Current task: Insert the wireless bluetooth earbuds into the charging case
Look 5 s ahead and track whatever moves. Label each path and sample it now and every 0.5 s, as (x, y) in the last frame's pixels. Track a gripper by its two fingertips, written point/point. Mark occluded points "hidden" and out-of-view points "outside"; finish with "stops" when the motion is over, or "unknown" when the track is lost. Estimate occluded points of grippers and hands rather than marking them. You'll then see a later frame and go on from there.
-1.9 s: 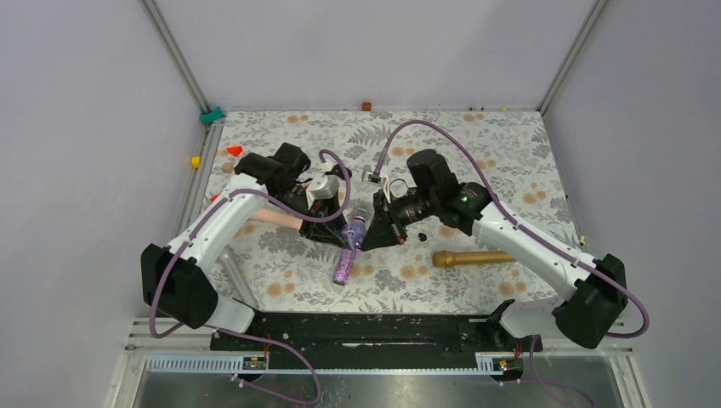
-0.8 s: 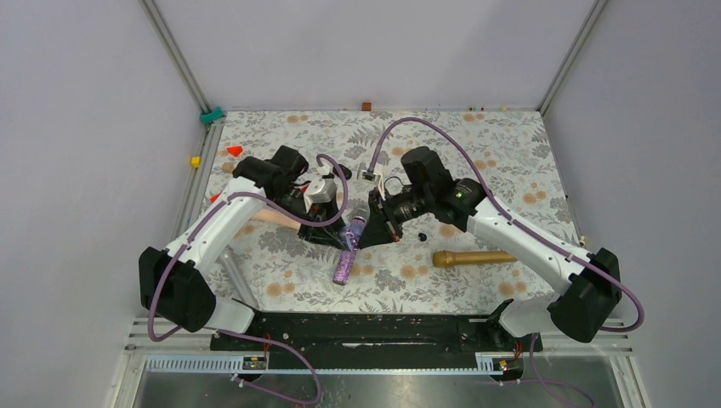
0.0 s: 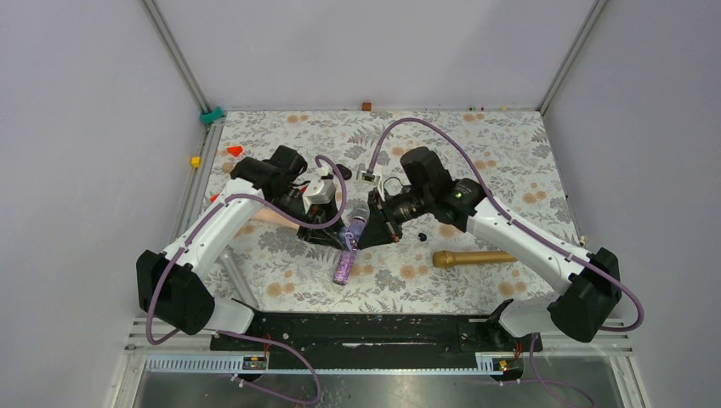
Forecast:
lavender earbud charging case: (350, 234) (350, 234) (349, 233) (349, 233) (349, 233) (349, 232) (347, 231) (344, 230) (343, 229) (338, 226) (333, 223)
purple earbud: (355, 245) (355, 245) (356, 243) (355, 242) (354, 242) (354, 241) (352, 240) (349, 238) (348, 236) (343, 232) (338, 229)
robot's left gripper: (351, 238)/(346, 247) (350, 238)/(346, 246) (350, 235)/(346, 243) (350, 235)/(346, 244) (350, 236)/(346, 245) (349, 236)/(345, 245) (347, 233)/(343, 242) (345, 231)/(341, 240) (345, 230)/(341, 239) (341, 227)/(337, 236) (333, 224)/(330, 232)
robot's right gripper: (358, 245)/(358, 245) (357, 246)/(358, 244) (358, 246)/(359, 244) (357, 241)/(357, 240) (356, 242)/(357, 241) (355, 242)/(356, 241) (355, 239)/(355, 238) (353, 238)/(354, 237) (353, 237)/(354, 235) (347, 235)/(348, 234) (342, 232)/(342, 230)

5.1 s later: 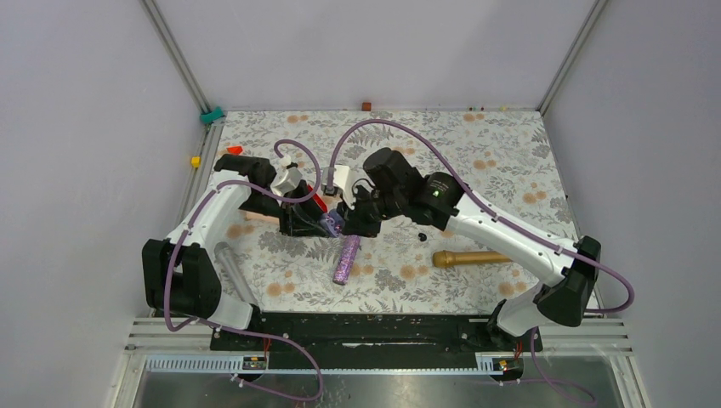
robot's right gripper: (342, 232)/(343, 230) (346, 236)/(347, 233) (358, 247)/(356, 228) (362, 262)/(347, 230) (356, 251)/(342, 220) (354, 256)/(340, 226) (355, 251)/(341, 221) (359, 269)/(342, 237) (350, 264)/(339, 229) stops

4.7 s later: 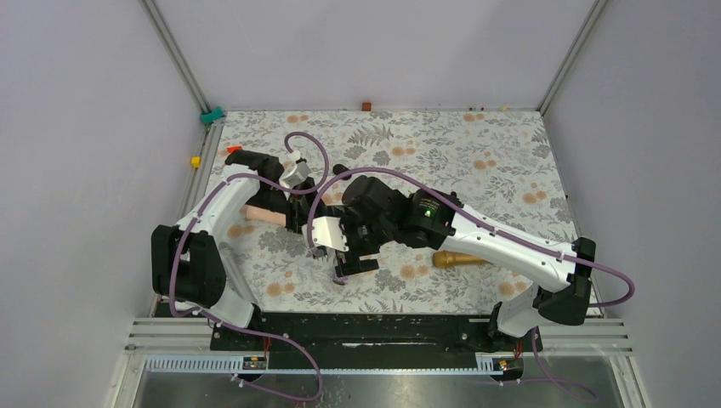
lavender earbud charging case: hidden hidden hidden hidden (345, 205) (350, 203) (360, 198) stops
purple earbud: hidden hidden hidden hidden (344, 210) (350, 208) (362, 204) stops
robot's left gripper: (339, 224)/(336, 231) (339, 224)/(336, 232) (339, 225)/(336, 232) (339, 224)/(336, 232) (340, 214)/(337, 222) (352, 221)/(349, 229) (365, 197)/(366, 206) (362, 199)/(363, 209) stops
robot's right gripper: (347, 263)/(339, 228) (346, 259)/(339, 222) (348, 256)/(340, 221) (353, 259)/(344, 224) (361, 244)/(353, 204) (388, 244)/(381, 204) (391, 223)/(397, 182) (373, 203)/(384, 171) (363, 204)/(372, 178) stops

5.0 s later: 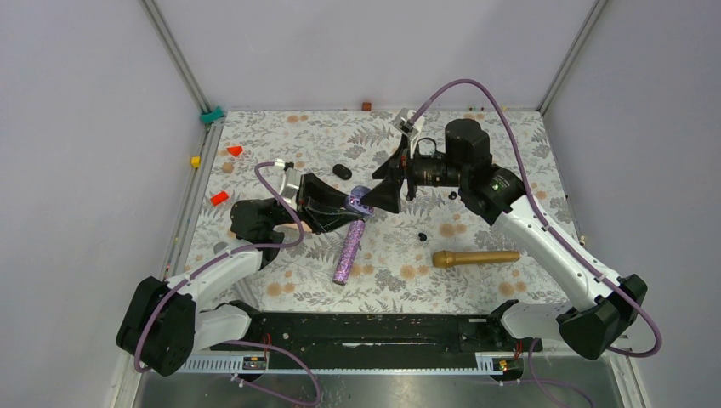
lavender earbud charging case: (360, 201) (360, 201) (360, 201) (361, 202) (362, 202) (363, 202) (366, 205) (368, 207) (371, 208) stops
purple earbud: (363, 206) (363, 206) (363, 206) (363, 208) (363, 208) (364, 209) (368, 212) (370, 214) stops
robot's right gripper: (361, 198)/(373, 175) (363, 196)/(374, 175) (366, 201)/(376, 177) (363, 204)/(373, 182) (363, 203)/(374, 181) (363, 206)/(374, 183) (383, 218)/(385, 185) (381, 222)/(382, 189) (385, 237)/(378, 203) (383, 233)/(380, 199) (387, 244)/(376, 210)

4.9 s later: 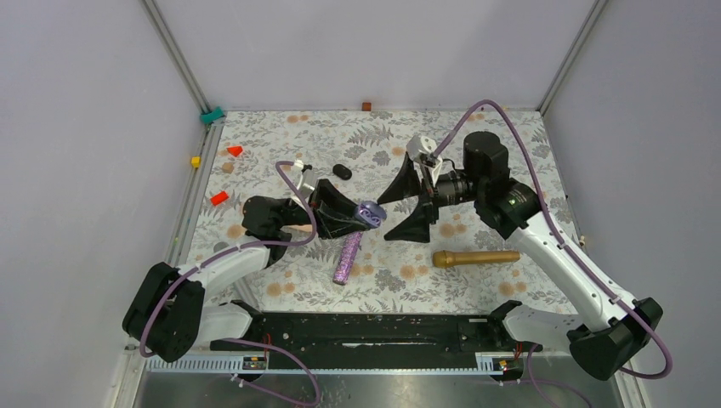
lavender earbud charging case: (371, 213) (367, 213) (367, 213) (370, 215) (371, 214) (372, 213) (396, 189) (421, 166) hidden hidden (440, 171)
robot's left gripper: (372, 215)/(371, 224) (372, 213)/(371, 222) (372, 213)/(371, 223) (373, 215)/(372, 224) (376, 218)/(375, 227) (377, 213)/(375, 231) (355, 182)/(360, 213) (335, 141)/(356, 163) (325, 153)/(347, 170) (334, 163)/(354, 183) (333, 161)/(353, 179)
robot's right gripper: (384, 237)/(377, 204) (390, 243)/(378, 208) (381, 230)/(384, 198) (376, 229)/(380, 201) (374, 226)/(376, 204) (374, 222)/(375, 212) (394, 202)/(398, 192) (425, 166)/(431, 160) (440, 159)/(446, 154) (444, 170)/(454, 160) (444, 173)/(466, 152)

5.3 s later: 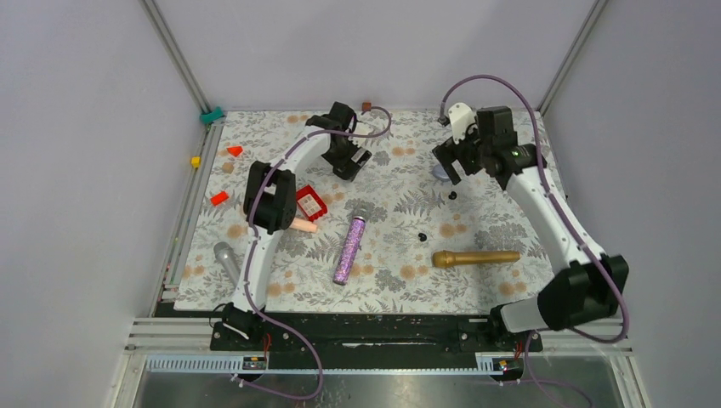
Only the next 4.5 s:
black earbud charging case: hidden hidden hidden (351, 180) (353, 183) (358, 181) (368, 164) (372, 164) (376, 165) (381, 170)
robot's left gripper: (333, 163)/(353, 180) (338, 177)/(359, 189) (360, 197)/(379, 209) (349, 162)/(369, 181) (348, 174)/(365, 191) (358, 184)/(366, 190) (372, 124)/(383, 126) (374, 161)/(384, 158) (374, 160)/(384, 156) (379, 167)/(389, 164)
robot's right gripper: (446, 170)/(473, 149) (444, 179)/(472, 159) (441, 186)/(468, 167) (439, 190)/(466, 171) (438, 192)/(464, 173) (433, 190)/(460, 174) (414, 160)/(436, 142) (392, 164)/(407, 152) (381, 175)/(395, 165) (380, 174)/(393, 164)

